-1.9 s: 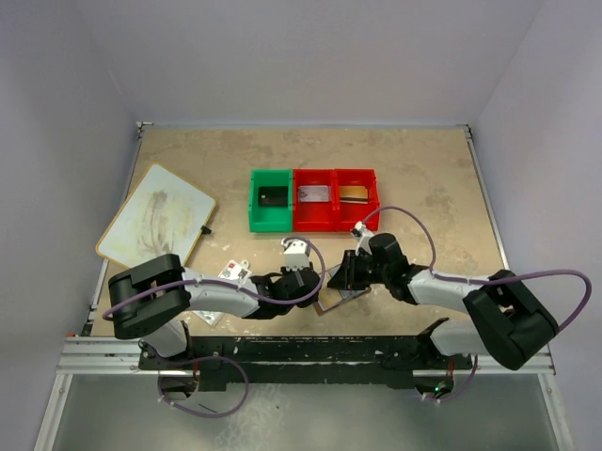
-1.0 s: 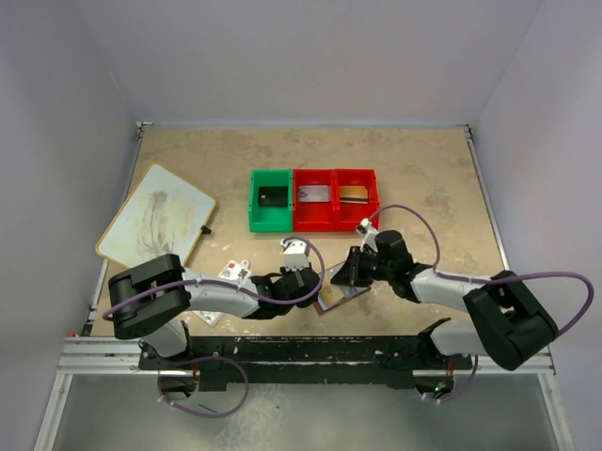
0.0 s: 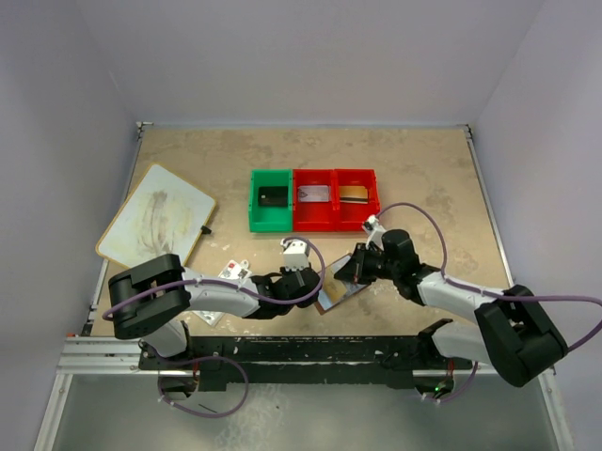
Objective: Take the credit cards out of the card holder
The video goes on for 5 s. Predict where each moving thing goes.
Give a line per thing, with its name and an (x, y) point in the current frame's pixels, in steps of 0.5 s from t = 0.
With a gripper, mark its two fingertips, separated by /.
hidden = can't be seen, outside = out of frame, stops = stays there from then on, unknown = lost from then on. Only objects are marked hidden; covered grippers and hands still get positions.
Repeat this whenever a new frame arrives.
right gripper: (334, 275)/(338, 279) (335, 277)/(339, 281) (334, 281)/(339, 285) (333, 284)/(339, 289) (334, 284)/(340, 289) (335, 284)/(340, 288) (336, 284)/(342, 288) (337, 286)/(343, 291) (338, 283)/(345, 288) (336, 284)/(341, 288) (340, 279)/(343, 283)

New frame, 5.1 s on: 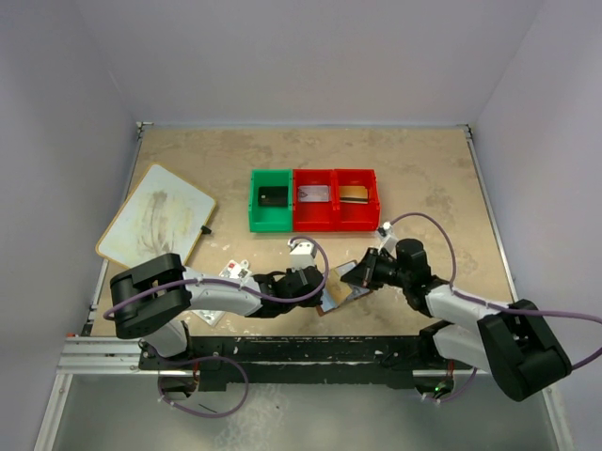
gold credit card: (339, 287) (340, 285) (344, 282) (344, 283) (344, 286) (343, 288) (343, 289) (349, 282) (353, 272) (353, 252) (358, 221)
left gripper: (321, 303)/(319, 294) (321, 303)/(319, 294) (318, 302)/(317, 293) (325, 299)/(323, 290) (334, 296)/(332, 288) (332, 300)/(330, 292) (332, 300)/(330, 292) (331, 299)/(329, 291) (329, 298)/(327, 291) (319, 291)/(317, 282) (279, 254)/(276, 241)
right gripper: (341, 277)/(344, 281) (344, 277)/(347, 281) (348, 273)/(351, 277) (348, 275)/(351, 278) (346, 278)/(350, 282) (343, 280)/(347, 285) (340, 283)/(344, 286) (345, 276)/(348, 280) (352, 267)/(355, 270) (353, 249)/(356, 253) (360, 222)/(362, 226)

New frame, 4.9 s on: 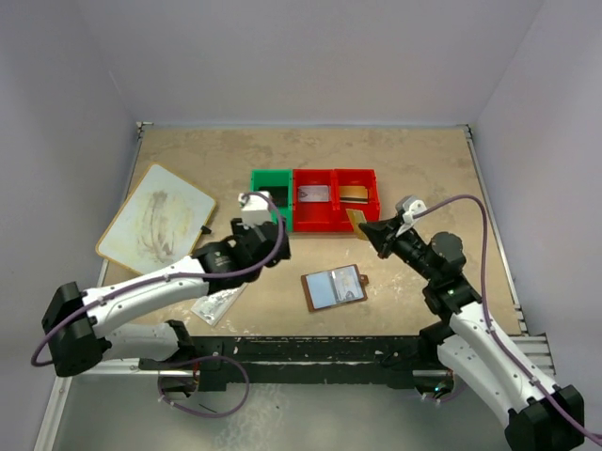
gold credit card: (357, 224) (362, 199) (371, 185) (351, 192) (350, 194) hidden (355, 195) hidden hidden (348, 186) (348, 186)
left gripper: (286, 256)/(282, 243) (227, 236)/(222, 225) (203, 239)/(196, 227) (207, 236)/(200, 225) (207, 236)/(200, 225) (207, 236)/(200, 225) (207, 236)/(201, 225) (209, 236)/(203, 224) (212, 234)/(205, 223) stops
right gripper: (359, 225)/(361, 228) (366, 203)/(365, 207) (374, 185)/(372, 189) (357, 191)/(357, 196) (353, 193)/(353, 197) (350, 193)/(350, 197) (350, 189)/(350, 194) (347, 191)/(347, 200) (349, 178)/(349, 203) (353, 155)/(359, 180) (366, 177)/(364, 193)

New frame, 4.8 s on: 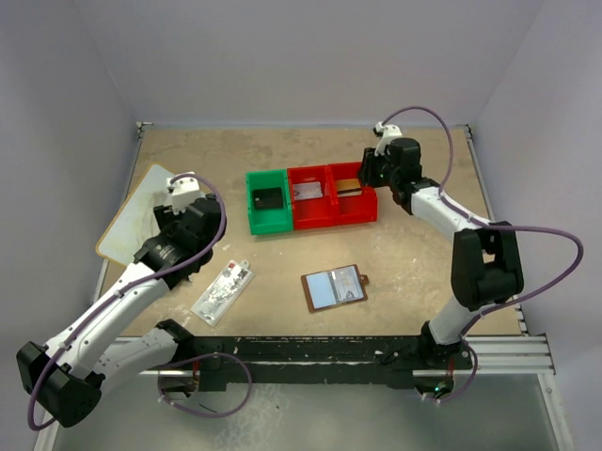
silver credit card: (346, 284) (346, 284) (346, 284) (346, 284) (346, 284) (346, 284) (331, 280) (316, 276) stops
left gripper: (214, 234)/(207, 223) (218, 234)/(212, 223) (231, 239)/(227, 224) (250, 247)/(249, 221) (251, 243)/(247, 205) (312, 265)/(321, 231) (322, 295)/(331, 265) (329, 326)/(338, 300) (321, 314)/(328, 288) (315, 289)/(318, 274) (313, 286)/(316, 273)
right gripper: (364, 169)/(362, 186) (371, 195)/(367, 207) (353, 250)/(363, 259) (346, 269)/(359, 278) (344, 274)/(357, 283) (347, 290)/(359, 297) (336, 273)/(346, 280) (323, 253)/(332, 261) (334, 250)/(346, 259) (332, 268)/(343, 276) (331, 272)/(340, 278)

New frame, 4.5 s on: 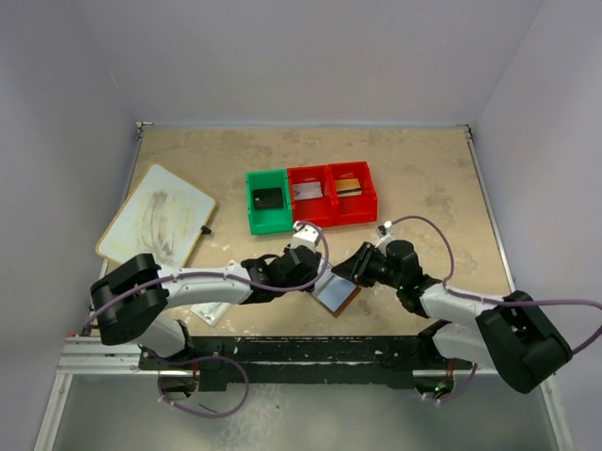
silver credit card: (319, 275) (317, 275) (316, 275) (315, 275) (316, 276) (316, 276) (318, 278) (325, 281) (342, 257) (345, 215) (316, 190)
left gripper: (314, 287)/(317, 273) (312, 286)/(316, 273) (311, 286)/(314, 273) (309, 286)/(313, 273) (309, 286)/(312, 273) (308, 286)/(312, 273) (307, 286)/(311, 273) (306, 286)/(310, 273) (303, 285)/(307, 272) (287, 274)/(290, 259) (246, 244)/(243, 219)
right gripper: (332, 270)/(342, 277) (331, 272)/(340, 279) (329, 275)/(337, 280) (327, 279)/(333, 282) (326, 279)/(332, 283) (325, 278)/(332, 284) (325, 279)/(330, 284) (329, 281)/(332, 284) (338, 259)/(341, 263) (347, 218)/(348, 223) (319, 192)/(319, 196)

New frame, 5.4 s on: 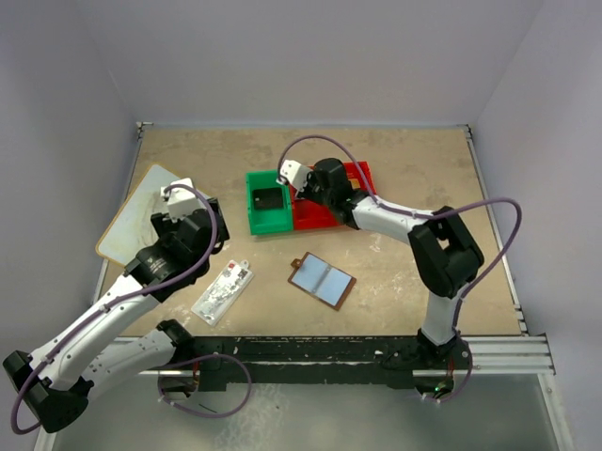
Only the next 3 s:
left gripper: (223, 246)/(216, 207) (220, 248)/(213, 207) (220, 248)/(213, 207) (222, 247)/(215, 208) (224, 246)/(217, 209) (224, 246)/(217, 209) (211, 244)/(202, 204)
right gripper: (300, 192)/(301, 196) (295, 192)/(297, 196) (295, 192)/(297, 196) (295, 191)/(297, 197) (295, 191)/(297, 198) (298, 184)/(303, 196) (379, 174)/(401, 180)

